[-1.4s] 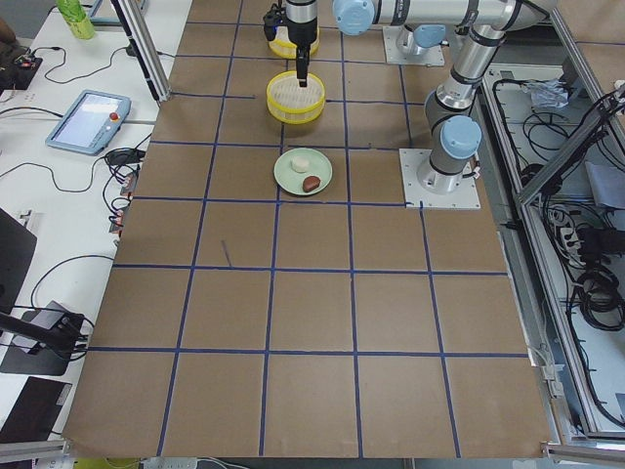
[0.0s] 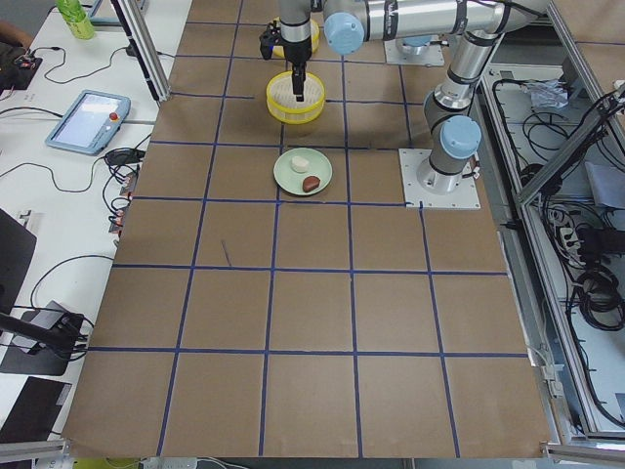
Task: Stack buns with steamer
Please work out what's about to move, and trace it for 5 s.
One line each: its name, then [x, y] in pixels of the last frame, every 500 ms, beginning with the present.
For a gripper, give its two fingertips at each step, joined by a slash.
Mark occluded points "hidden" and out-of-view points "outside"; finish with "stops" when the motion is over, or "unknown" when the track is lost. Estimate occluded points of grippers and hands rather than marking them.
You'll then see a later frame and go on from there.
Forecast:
white bun: [301, 164] [301, 164] [301, 164] [301, 164] [300, 154] [297, 125] [294, 97] [294, 102] [294, 102] hidden hidden
yellow steamer tier: [294, 39] [294, 38] [294, 36] [293, 30] [290, 25] [288, 28] [285, 31] [285, 32] [285, 34] [286, 43] [288, 53]
right gripper: [300, 102]/[298, 95] [298, 127]/[295, 120] [296, 152]/[292, 145] [297, 166]/[293, 159] [299, 156]/[295, 149] [297, 126]/[294, 120] [294, 97]/[293, 91] [295, 99]/[293, 93] [295, 106]/[293, 99] [295, 135]/[293, 128] [297, 160]/[295, 153]
left gripper: outside outside outside [290, 16]/[290, 11] [287, 11]/[287, 6] [285, 14]/[285, 9] [283, 16]/[283, 11] [283, 18]/[283, 13] [284, 20]/[283, 15] [286, 29]/[285, 24] [288, 40]/[287, 35]

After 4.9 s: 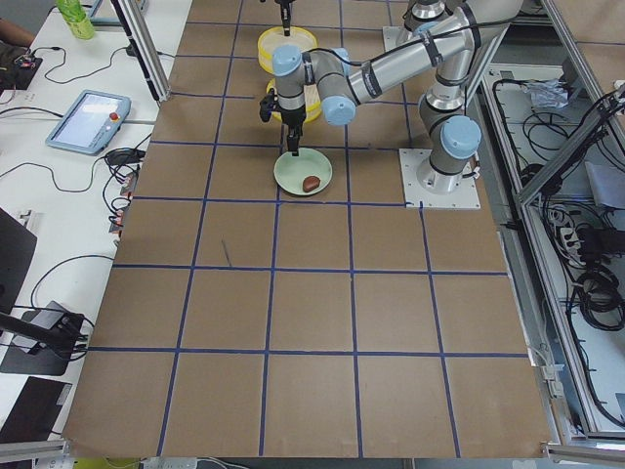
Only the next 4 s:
brown bun: [311, 183] [311, 183] [310, 181] [300, 150] [290, 119] [282, 92] [277, 73] stops
yellow steamer tier: [287, 50] [289, 64] [290, 78] [293, 81] stops
right gripper: [295, 156]/[293, 149] [304, 173]/[301, 165] [312, 187]/[309, 178] [303, 155]/[301, 147] [294, 124]/[293, 115] [287, 97]/[287, 89] [283, 77]/[284, 70] stops
left gripper: [287, 36]/[286, 31] [290, 50]/[289, 45] [292, 63]/[291, 58] outside outside outside outside outside outside

